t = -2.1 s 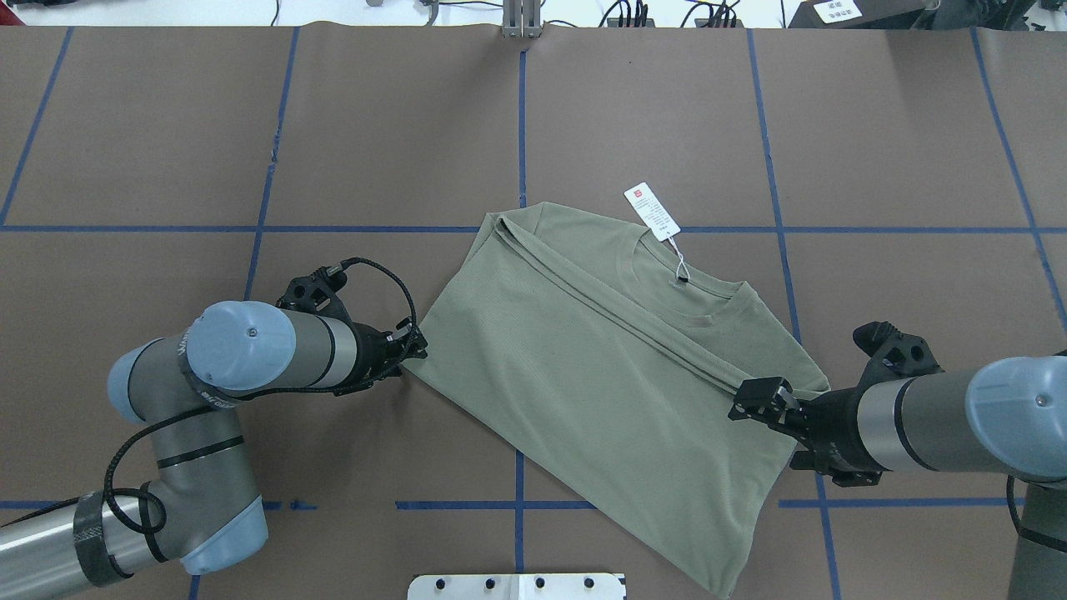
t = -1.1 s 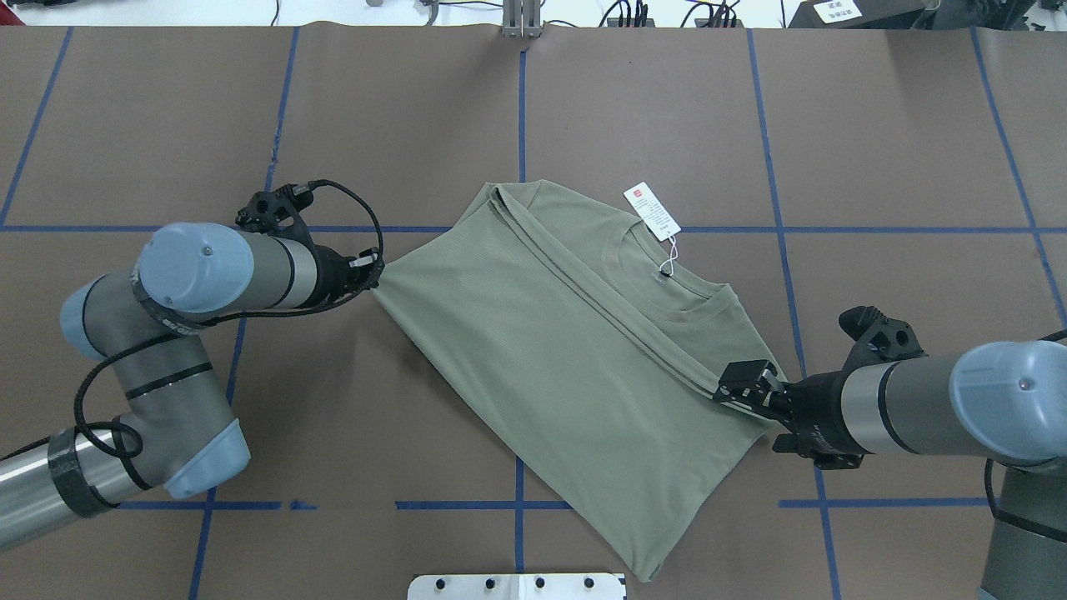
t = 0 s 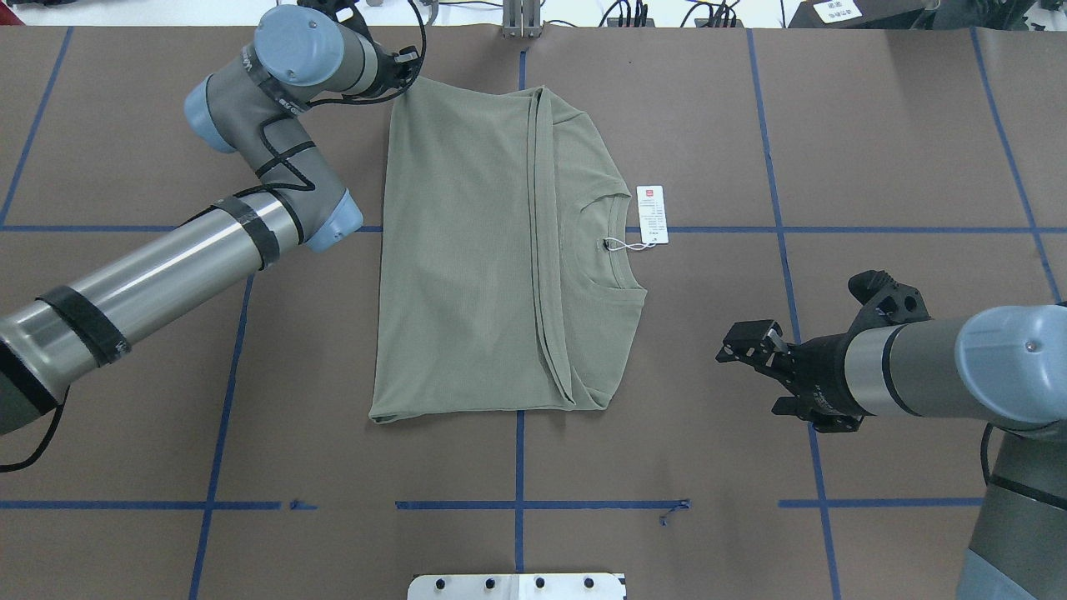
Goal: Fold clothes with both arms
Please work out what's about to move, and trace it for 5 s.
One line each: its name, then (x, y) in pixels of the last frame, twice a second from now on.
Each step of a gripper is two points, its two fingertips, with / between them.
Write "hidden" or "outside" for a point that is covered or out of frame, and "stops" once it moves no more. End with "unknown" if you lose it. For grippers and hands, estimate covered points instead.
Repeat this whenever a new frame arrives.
robot's left gripper: (400, 83)/(401, 83) (390, 81)/(411, 73) (359, 122)/(380, 114) (338, 139)/(359, 132) (332, 146)/(353, 138) (329, 148)/(350, 141) (328, 150)/(349, 142) (334, 153)/(355, 144) (337, 152)/(358, 143) stops
robot's right gripper: (720, 356)/(771, 403) (678, 327)/(727, 373) (583, 318)/(644, 343) (536, 348)/(599, 339) (540, 373)/(581, 357) (547, 376)/(572, 364) (565, 362)/(566, 362) (600, 365)/(603, 364) (602, 382)/(630, 369) (571, 339)/(630, 315) (545, 299)/(601, 277)

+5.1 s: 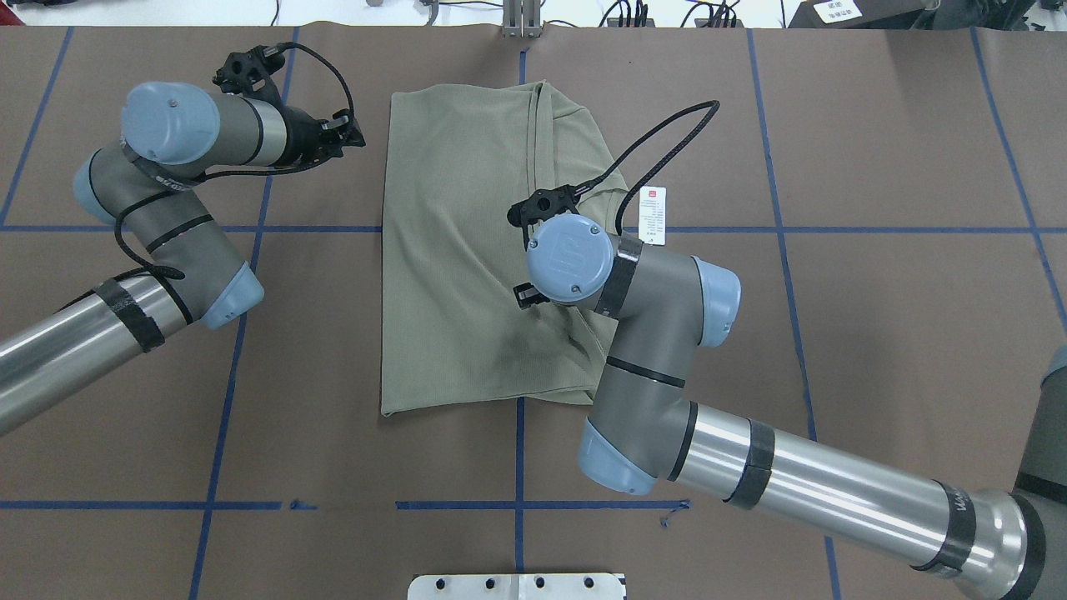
robot's right gripper: (542, 295)/(595, 275) (549, 287)/(573, 278) (564, 273)/(566, 273) (583, 283)/(584, 283) (588, 289)/(593, 288) (571, 287)/(612, 274) (570, 318)/(632, 322) (559, 359)/(617, 382) (570, 367)/(622, 389) (575, 368)/(617, 387) (581, 367)/(622, 386)

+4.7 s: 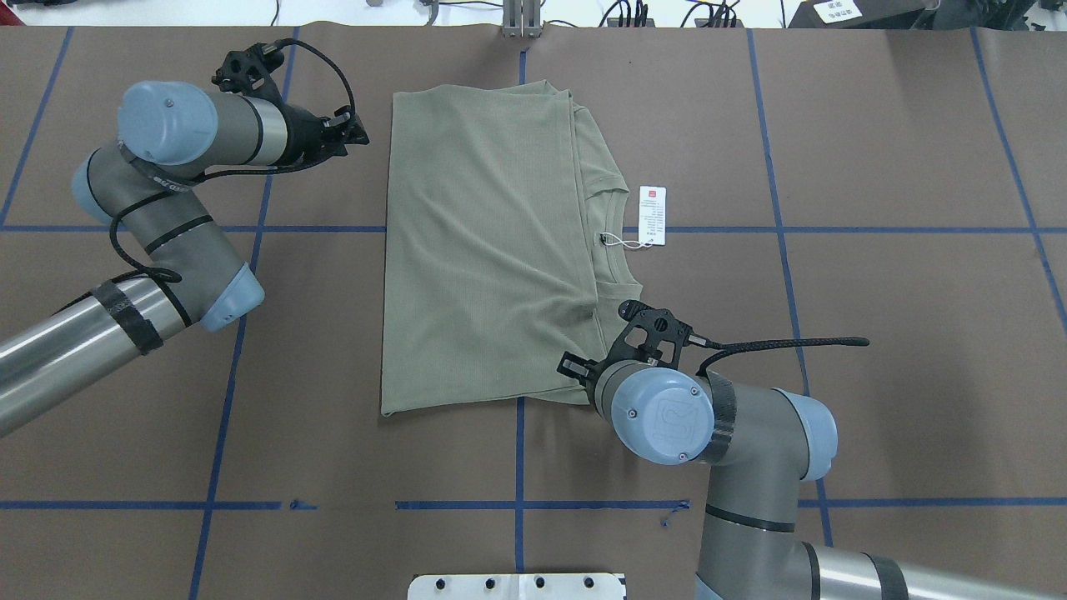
robot's right gripper: (577, 367)/(619, 387) (583, 368)/(622, 386) (593, 371)/(618, 383) (597, 372)/(614, 380) (603, 373)/(606, 374) (596, 364)/(616, 374) (599, 364)/(621, 374) (600, 365)/(624, 377) stops

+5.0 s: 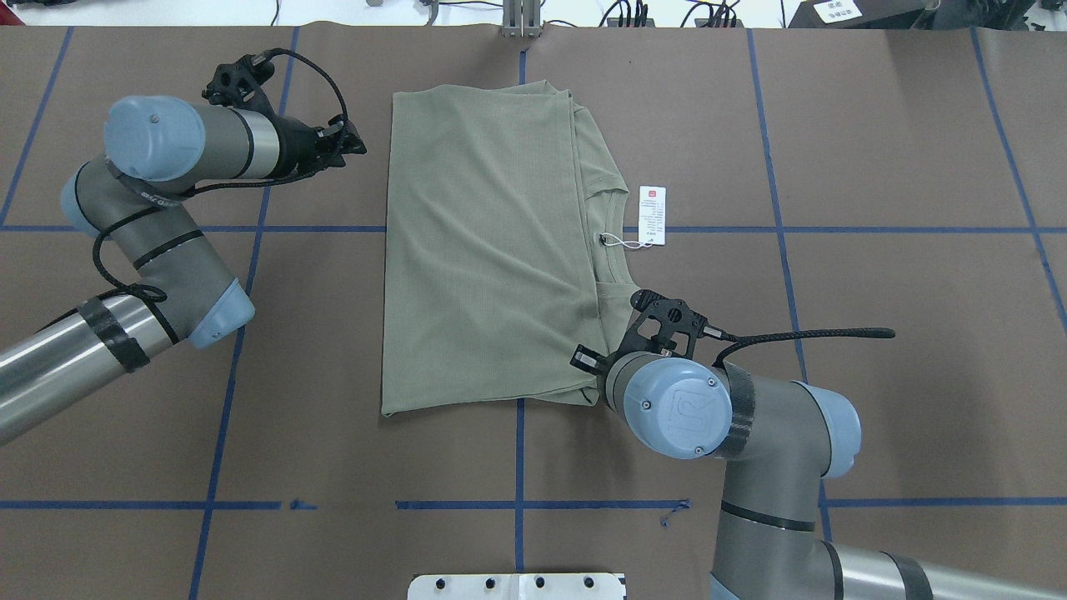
olive green T-shirt: (502, 250) (511, 261) (520, 273) (520, 275) (520, 275) (520, 275) (520, 275) (523, 297) (529, 312) (529, 273) (526, 245)
robot's left gripper: (344, 163)/(364, 151) (348, 278)/(367, 262) (371, 390)/(391, 371) (392, 421)/(413, 402) (396, 437)/(418, 418) (401, 438)/(418, 424) (410, 430)/(410, 430) (399, 440)/(400, 439) (406, 442)/(407, 441) (411, 263)/(412, 262) (394, 157)/(395, 156)
robot's right gripper: (607, 370)/(610, 371) (628, 387)/(631, 388) (632, 398)/(634, 400) (631, 400)/(634, 401) (631, 400)/(633, 401) (630, 400)/(632, 401) (630, 400)/(632, 401) (629, 422)/(631, 423) (640, 420)/(642, 422) (629, 288)/(631, 290) (612, 199)/(614, 201)

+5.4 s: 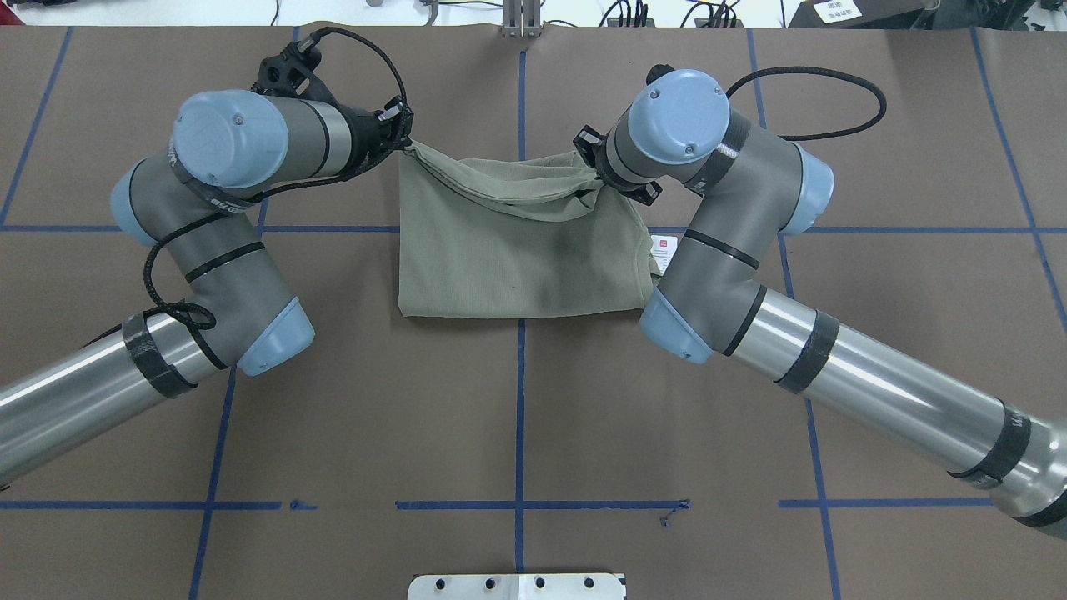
robot's left gripper: (405, 142)/(406, 141) (384, 123)/(396, 115) (361, 109)/(399, 89) (346, 103)/(383, 79) (342, 98)/(379, 74) (342, 97)/(379, 72) (338, 100)/(375, 75) (335, 108)/(372, 84) (263, 133)/(303, 126) (74, 122)/(115, 131) outside
robot's right gripper: (601, 177)/(604, 179) (608, 140)/(642, 158) (612, 110)/(664, 133) (562, 166)/(588, 178) (534, 219)/(534, 219) (528, 219)/(528, 219) (563, 154)/(563, 154) (591, 111)/(591, 111) (712, 120)/(712, 120) (923, 120)/(923, 120) outside

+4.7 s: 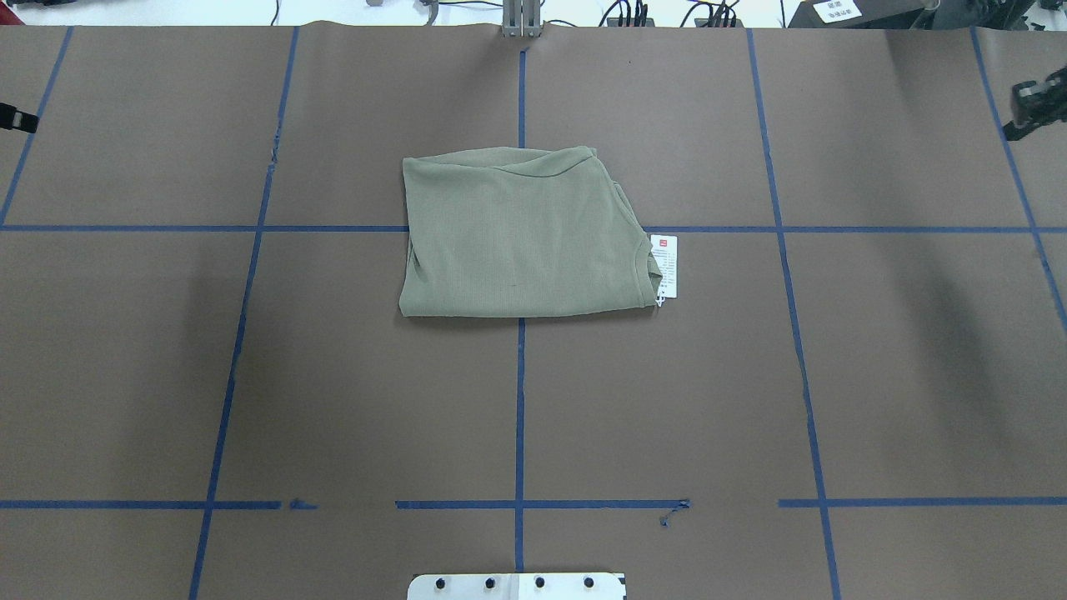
robot's left gripper: outside/(34, 126) outside outside outside outside outside outside outside outside outside outside
robot's right gripper: (1006, 137)/(1007, 137) outside outside outside outside outside outside outside outside outside outside

